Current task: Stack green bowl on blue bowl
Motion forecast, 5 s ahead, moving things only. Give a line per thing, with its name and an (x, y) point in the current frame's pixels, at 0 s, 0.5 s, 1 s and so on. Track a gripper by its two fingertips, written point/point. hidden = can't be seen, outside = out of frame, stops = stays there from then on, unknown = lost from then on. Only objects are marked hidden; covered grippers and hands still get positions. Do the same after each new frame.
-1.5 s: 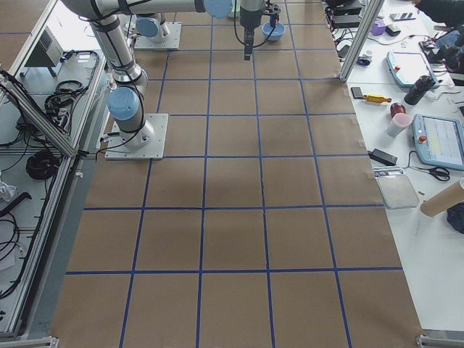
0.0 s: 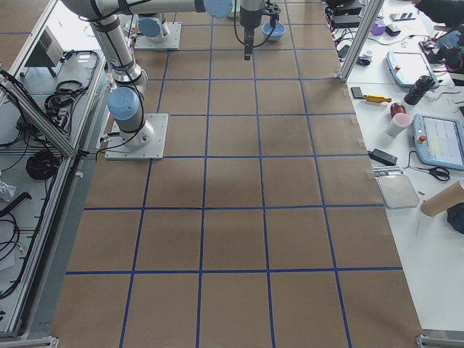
green bowl: (231, 10) (231, 10) (231, 10) (231, 10) hidden hidden hidden hidden hidden (273, 16) (274, 20)

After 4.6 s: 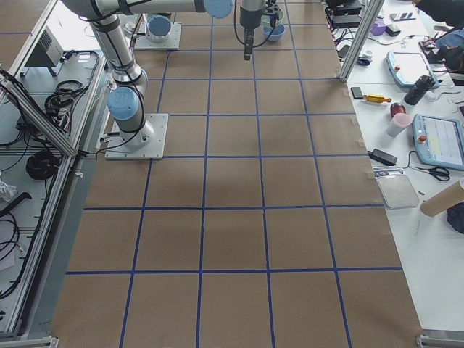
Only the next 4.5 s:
green bowl: (273, 16) (274, 21) (274, 24) stops
right gripper: (271, 12)/(271, 10) (272, 17)/(272, 15) (273, 21)/(273, 18) (273, 24)/(273, 21) (273, 16)/(273, 12) outside outside outside outside outside

